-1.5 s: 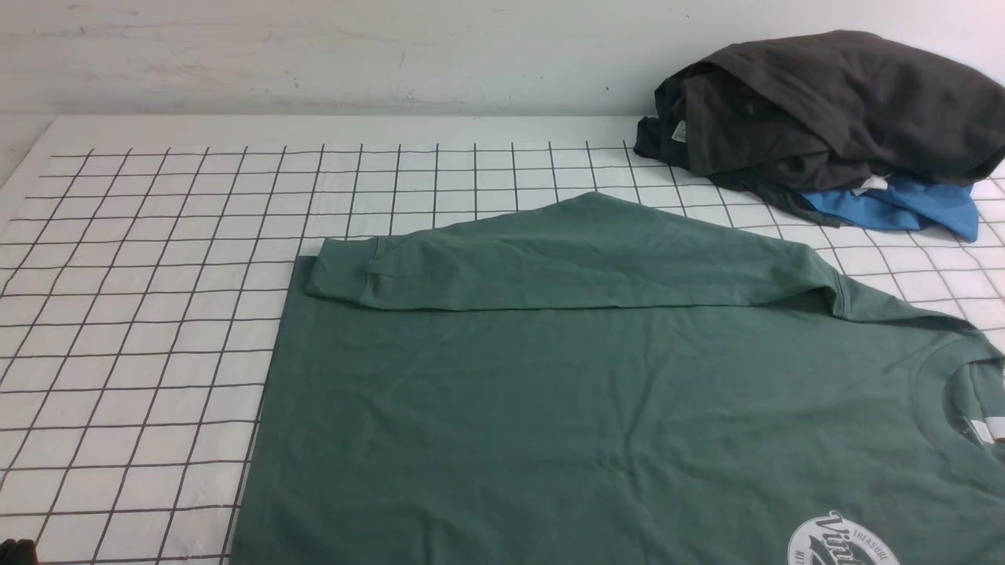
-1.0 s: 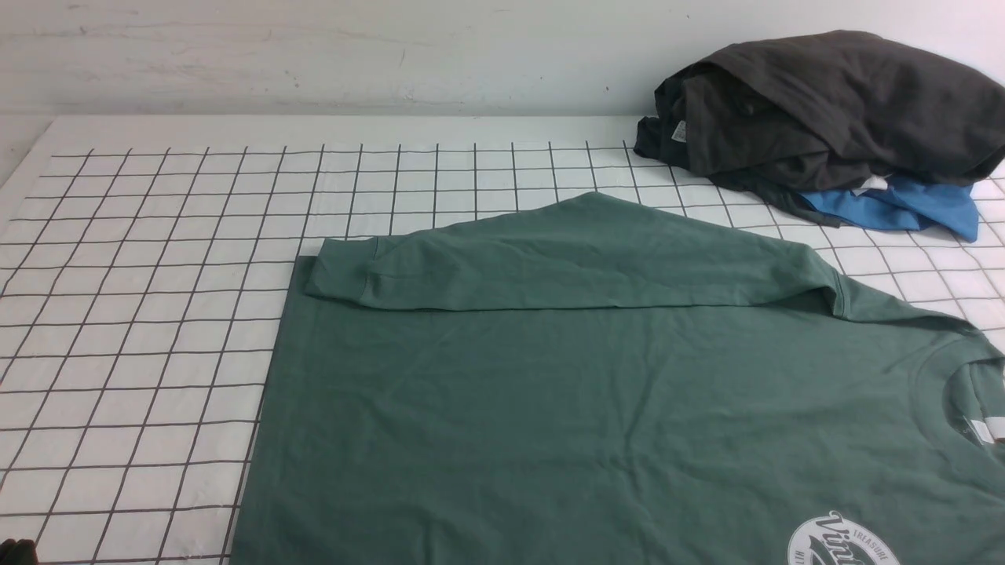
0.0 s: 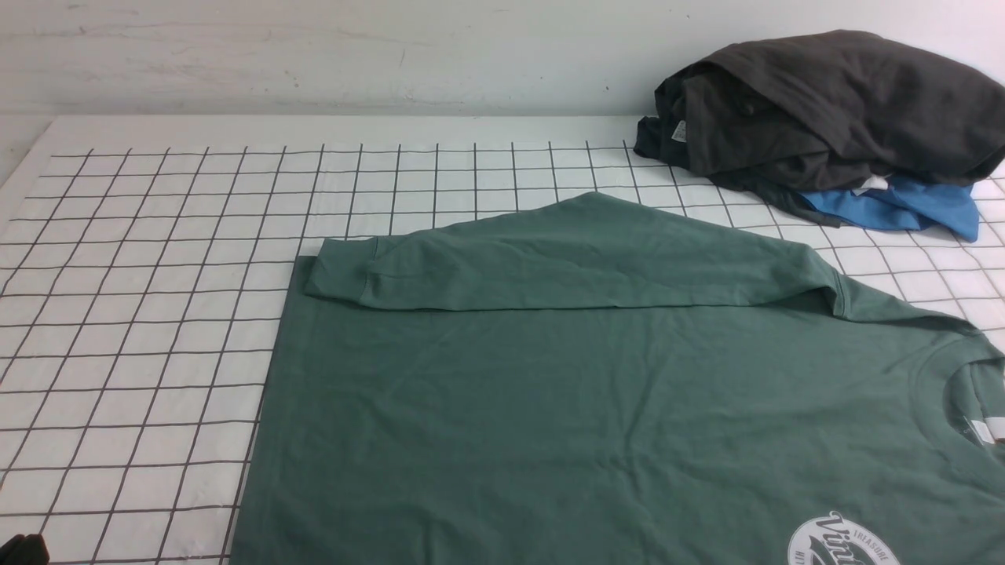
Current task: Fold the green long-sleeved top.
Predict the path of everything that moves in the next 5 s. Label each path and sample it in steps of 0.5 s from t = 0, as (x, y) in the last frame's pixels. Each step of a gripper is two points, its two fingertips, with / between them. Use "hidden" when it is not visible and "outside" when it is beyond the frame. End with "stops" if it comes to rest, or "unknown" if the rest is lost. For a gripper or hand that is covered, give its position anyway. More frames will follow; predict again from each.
robot's left gripper: (37, 555)/(37, 555) (67, 512)/(67, 512) (44, 485)/(44, 485) (141, 462)/(141, 462) outside outside outside outside (367, 369)/(370, 373) (340, 369)/(345, 373) (282, 304)/(327, 321)
robot's right gripper: outside outside outside outside (909, 537)/(909, 537) (908, 550)/(908, 550) (906, 546)/(906, 546) (905, 543)/(905, 543) (911, 534)/(911, 534) (915, 530)/(915, 530) (905, 438)/(906, 438)

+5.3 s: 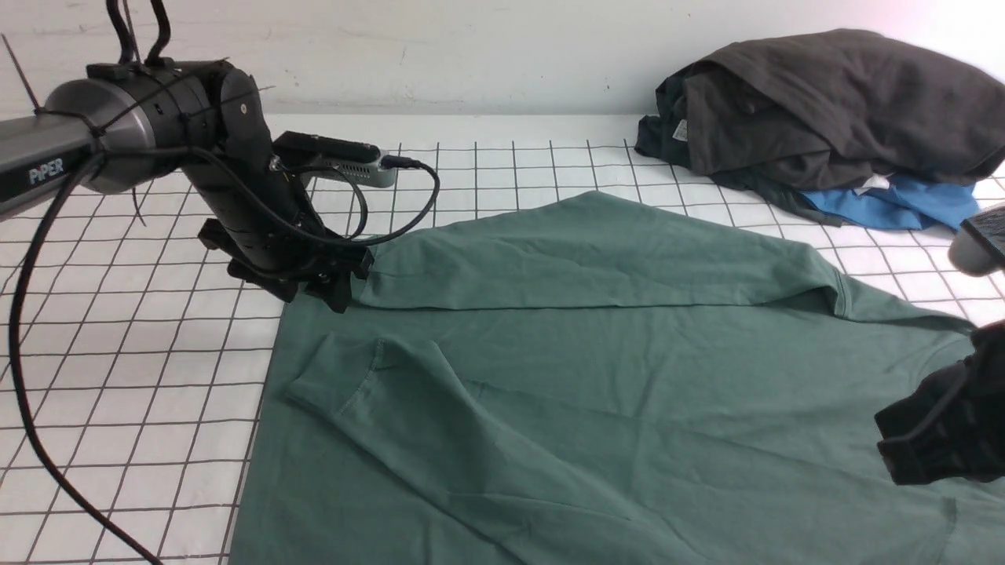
robot's left gripper: (301, 293)/(344, 303) (321, 245)/(362, 252) (331, 272)/(350, 275) (337, 254)/(339, 254) (294, 318)/(296, 318) (260, 497)/(299, 503) outside outside outside outside outside
robot's right gripper: (893, 427)/(893, 427) (887, 450)/(887, 450) (888, 451)/(888, 451) (889, 453)/(890, 453) (975, 458)/(975, 458) (991, 493)/(992, 492) outside outside stops

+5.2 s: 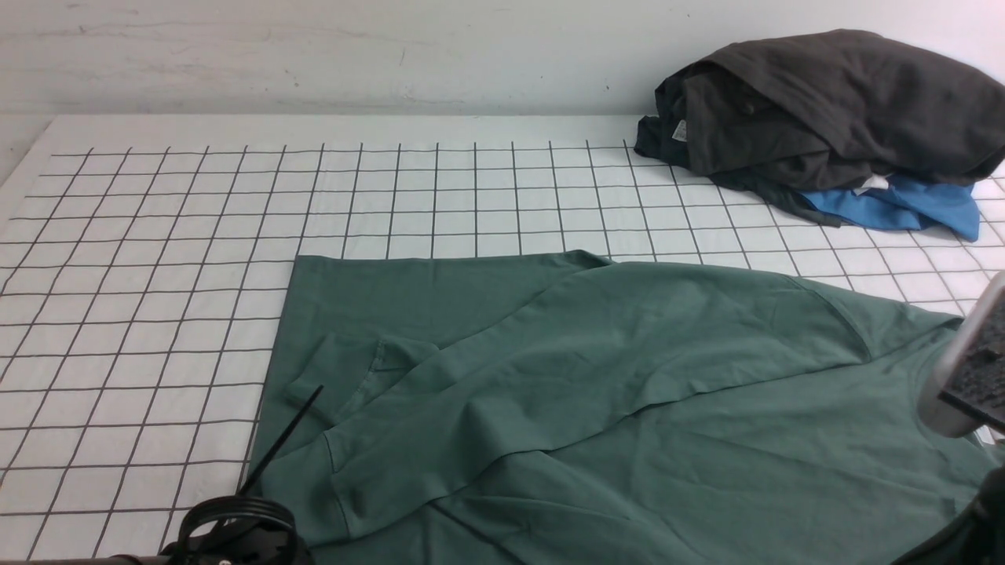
green long-sleeved top: (614, 422) (614, 422) (614, 422) (614, 422) (610, 421) (605, 421) (605, 421) (605, 421) (596, 402) (584, 363) (585, 343)
robot's left gripper: outside outside outside outside outside outside outside outside (237, 412)/(238, 413) (276, 256)/(277, 257) (308, 240)/(309, 241)
robot's right gripper: outside outside outside outside outside/(918, 552) outside outside outside (869, 412)/(870, 409) (812, 275)/(813, 273) (759, 259)/(761, 257)

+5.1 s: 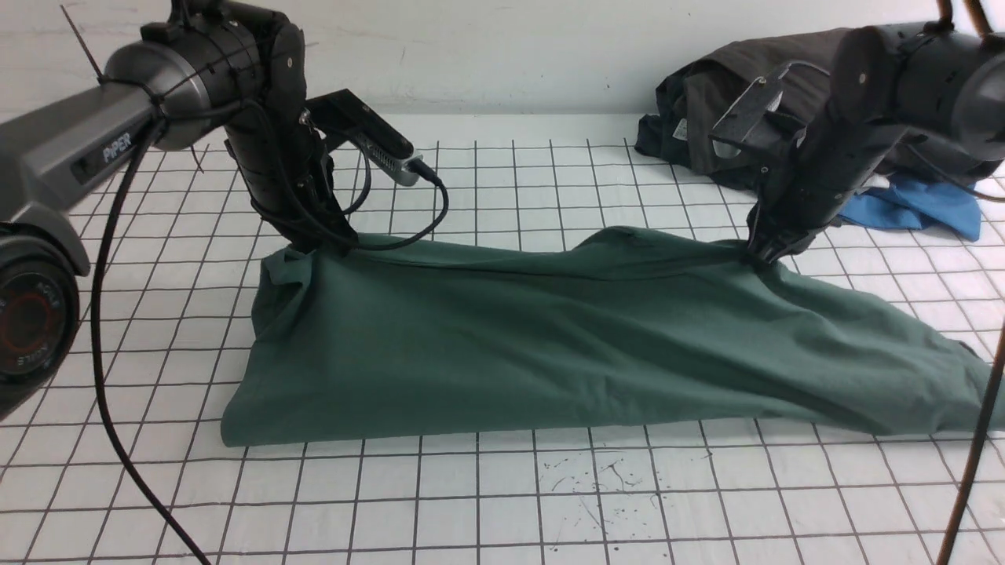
green long-sleeved top: (586, 341) (589, 340) (590, 339) (590, 339) (590, 339) (590, 339) (602, 339) (635, 338) (601, 337) (549, 337) (542, 345)
robot's left gripper: (309, 241)/(310, 243) (290, 205)/(315, 230) (301, 239)/(320, 250) (323, 248)/(323, 248) (336, 229)/(336, 229) (395, 180)/(395, 180) (394, 227)/(394, 227) (387, 216)/(387, 216) (295, 44)/(296, 44) outside outside
robot's right gripper: (756, 258)/(757, 256) (744, 240)/(762, 224) (644, 282)/(658, 273) (637, 247)/(639, 246) (837, 194)/(839, 193) (977, 333)/outside (935, 381)/outside outside (904, 56)/(912, 54) (429, 216)/(435, 214) (343, 235)/(387, 229)

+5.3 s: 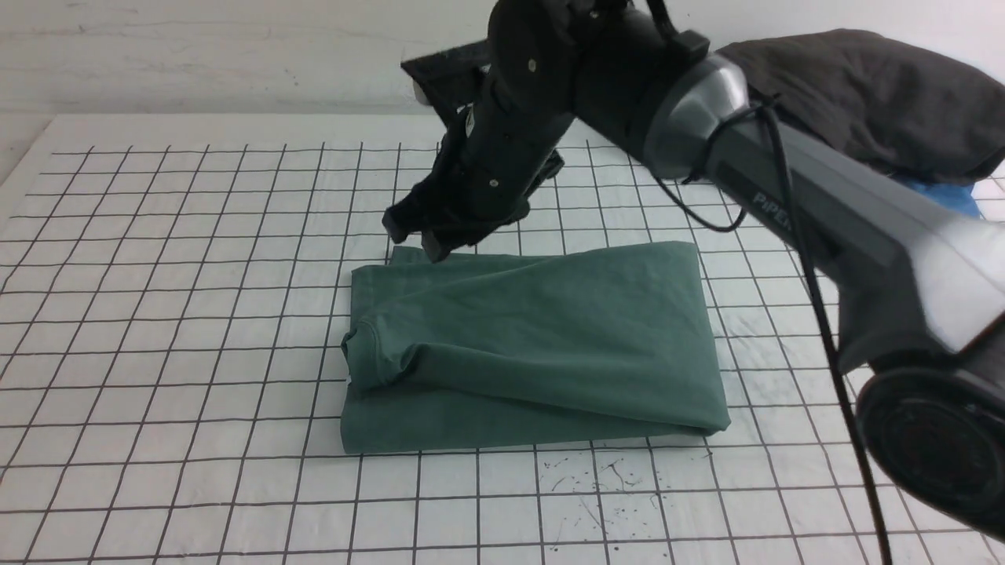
robot's right gripper: (427, 256)/(456, 243) (379, 361)/(379, 361) outside (860, 199)/(860, 199) outside outside outside outside outside stops

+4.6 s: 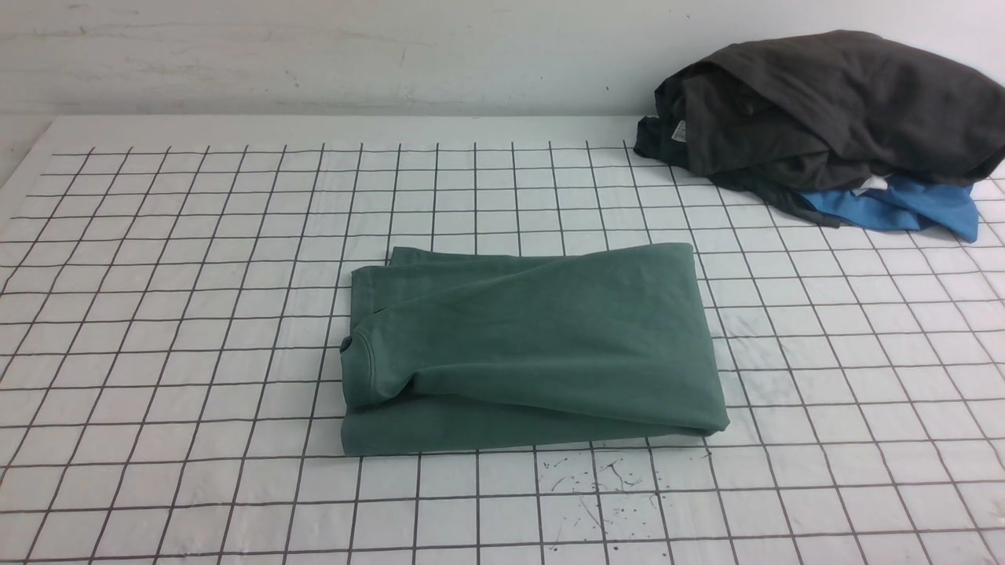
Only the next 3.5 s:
robot's left gripper: outside outside outside (29, 563)/(29, 563) stops

